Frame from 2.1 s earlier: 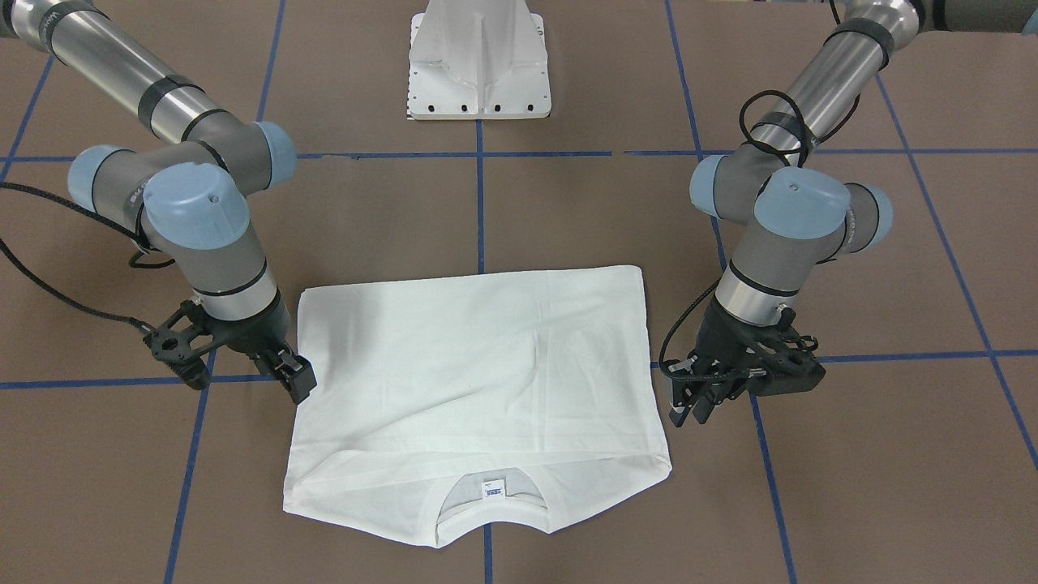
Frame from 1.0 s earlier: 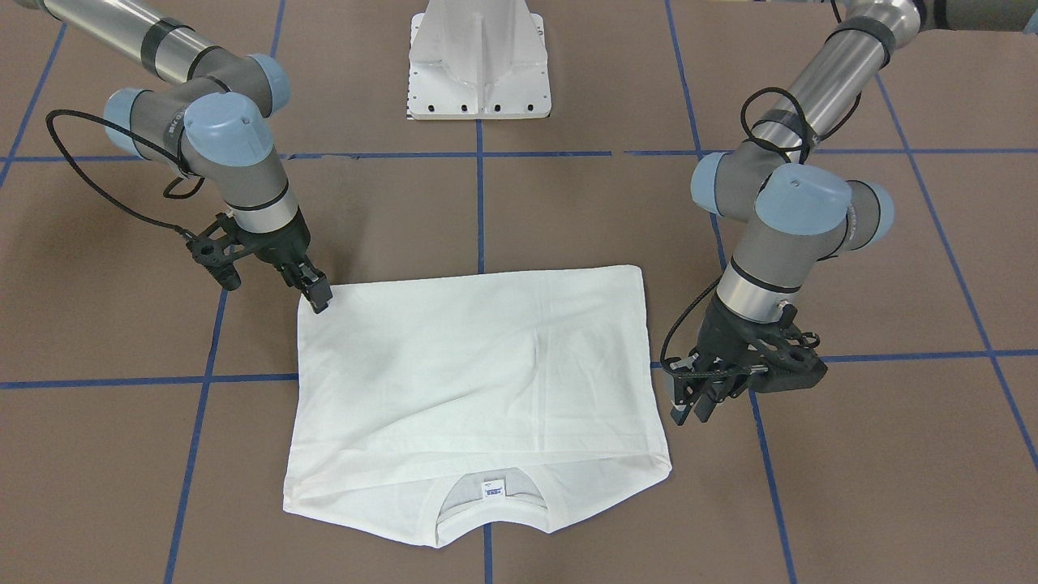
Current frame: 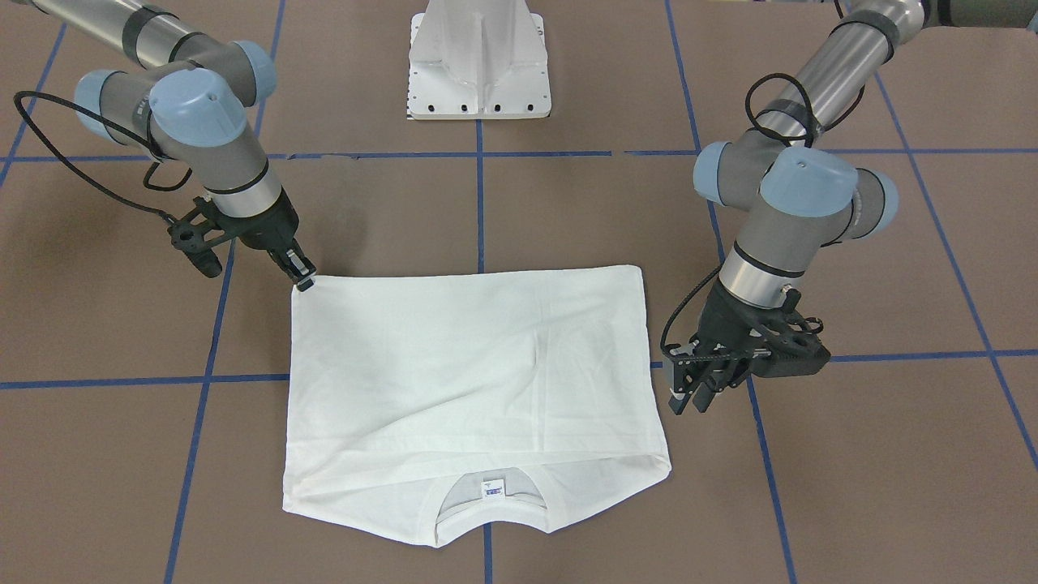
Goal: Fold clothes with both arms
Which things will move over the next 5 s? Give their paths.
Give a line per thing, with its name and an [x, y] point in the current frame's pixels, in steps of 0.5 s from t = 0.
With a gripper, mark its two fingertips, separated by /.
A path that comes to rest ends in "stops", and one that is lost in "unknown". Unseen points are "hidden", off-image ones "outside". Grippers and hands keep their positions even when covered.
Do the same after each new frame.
white T-shirt: [475, 397] [397, 322] [360, 259] [354, 247] [354, 247] [355, 247] [369, 255] [384, 262] [407, 286] [448, 342] [472, 375]
robot's left gripper: [697, 409]/[674, 411] [655, 350]/[634, 350] [576, 262]/[557, 263] [556, 219]/[532, 223] [557, 218]/[530, 224] [557, 229]/[530, 236] [551, 235]/[530, 241] [546, 249]/[546, 249] [589, 339]/[589, 340] [611, 502]/[610, 502] [613, 532]/[597, 535]
robot's right gripper: [305, 286]/[304, 285] [268, 177]/[267, 176] [282, 81]/[280, 80] [285, 124]/[263, 107] [274, 238]/[239, 210] [268, 257]/[233, 228] [265, 264]/[230, 234] [266, 267]/[231, 237] [266, 269]/[231, 239] [278, 282]/[242, 253] [302, 280]/[265, 253]

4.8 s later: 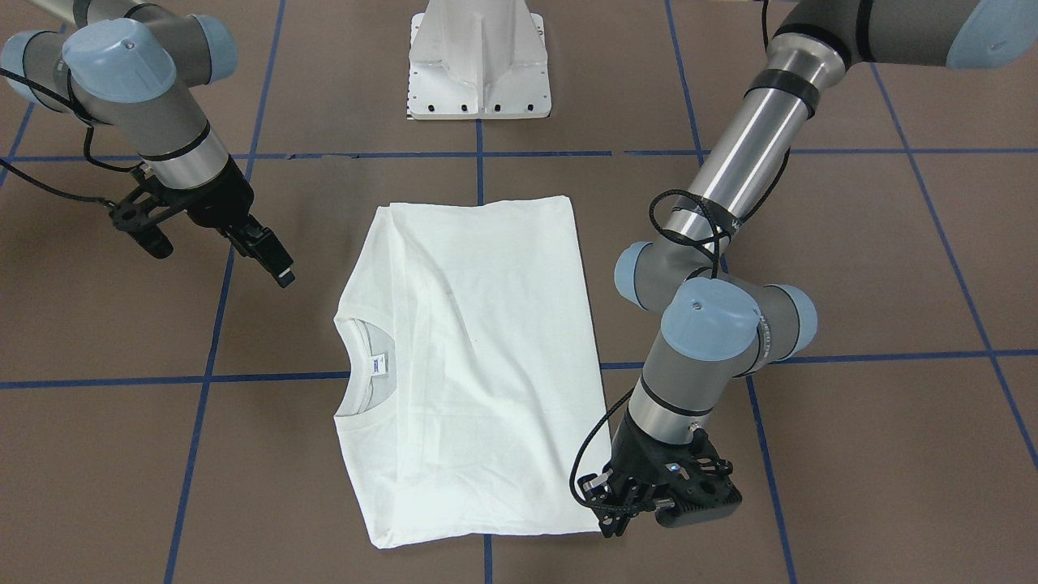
robot's left gripper: [612, 531]/[608, 531] [622, 502]/[589, 505] [634, 451]/[602, 452] [637, 448]/[604, 449] [637, 447]/[604, 449] [634, 445]/[601, 448] [633, 444]/[599, 446] [632, 443]/[598, 445] [631, 441]/[596, 443] [619, 419]/[585, 421] [558, 275]/[533, 276]
robot's right gripper: [289, 283]/[252, 255] [333, 268]/[293, 244] [397, 235]/[356, 217] [406, 225]/[366, 207] [406, 222]/[367, 203] [405, 224]/[368, 205] [403, 225]/[371, 208] [400, 226]/[371, 209] [392, 220]/[385, 216] [392, 210]/[390, 209] [390, 204]/[388, 203]

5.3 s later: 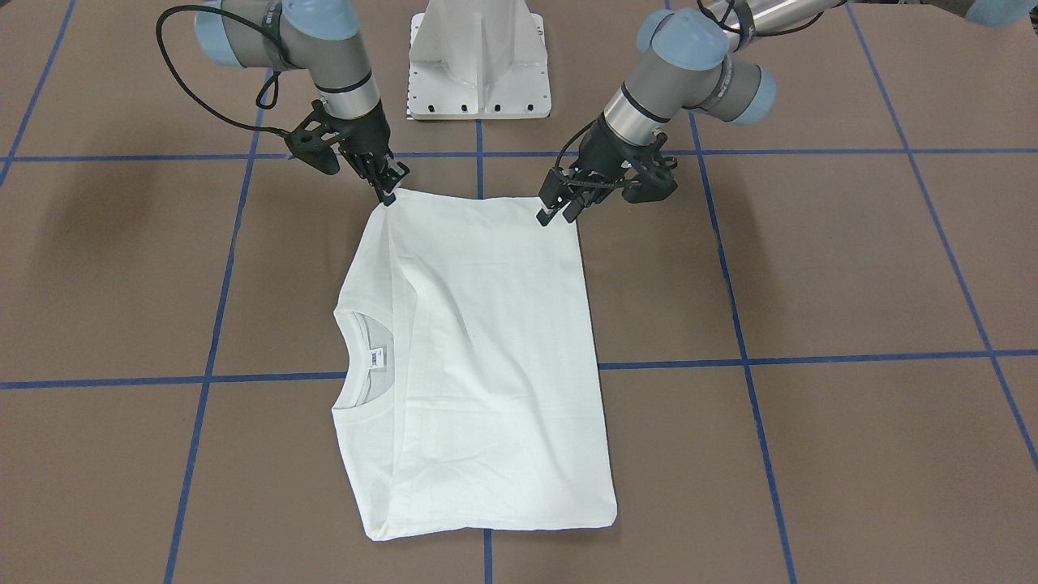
white T-shirt: [472, 367] [472, 367] [472, 367] [472, 367] [475, 341] [479, 304] [483, 267] [485, 293] [487, 311] [490, 328] [491, 337]
robot's left gripper: [564, 222]/[540, 224] [571, 205]/[547, 211] [572, 204]/[549, 211] [566, 199]/[548, 205] [554, 199]/[554, 199] [556, 163]/[555, 163] [550, 96]/[550, 96] [551, 166]/[551, 166] [596, 282]/[595, 282] [607, 348]/[606, 348] [677, 410]/[645, 416]
robot's right gripper: [389, 204]/[387, 203] [390, 203]/[388, 202] [391, 203]/[389, 202] [391, 202]/[390, 201] [391, 202]/[390, 201] [393, 185]/[391, 184] [395, 120]/[393, 119] [402, 181]/[401, 180] [400, 291]/[397, 289] [406, 361]/[402, 359] [336, 451]/[292, 432]

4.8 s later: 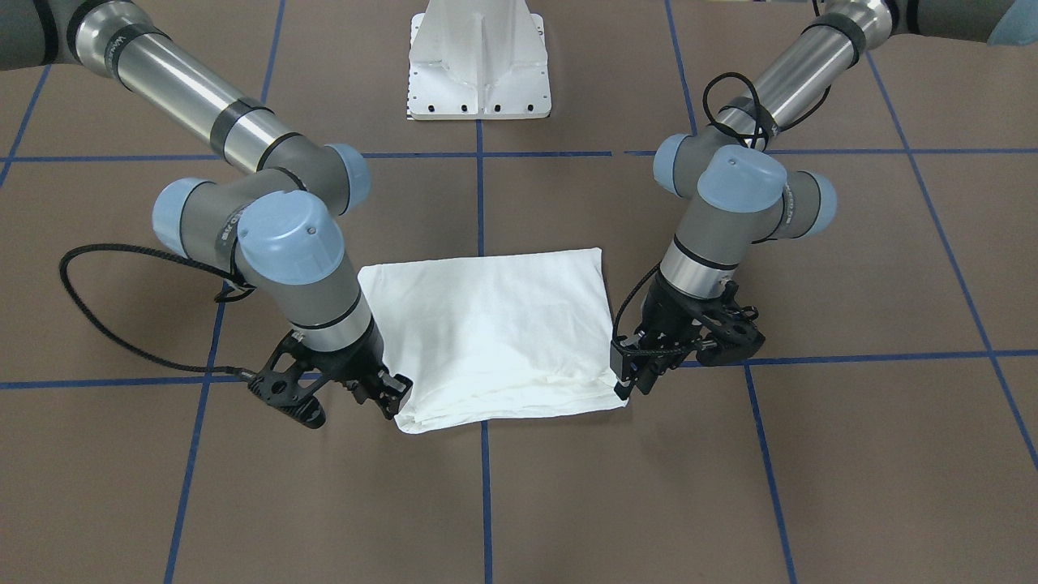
robot's left gripper: [638, 392]/[623, 396] [745, 411]/[700, 410] [925, 389]/[856, 368] outside/[988, 320] outside outside outside outside outside outside outside
robot's right gripper: [389, 414]/[364, 401] [220, 475]/[156, 457] outside outside outside outside outside outside outside outside outside

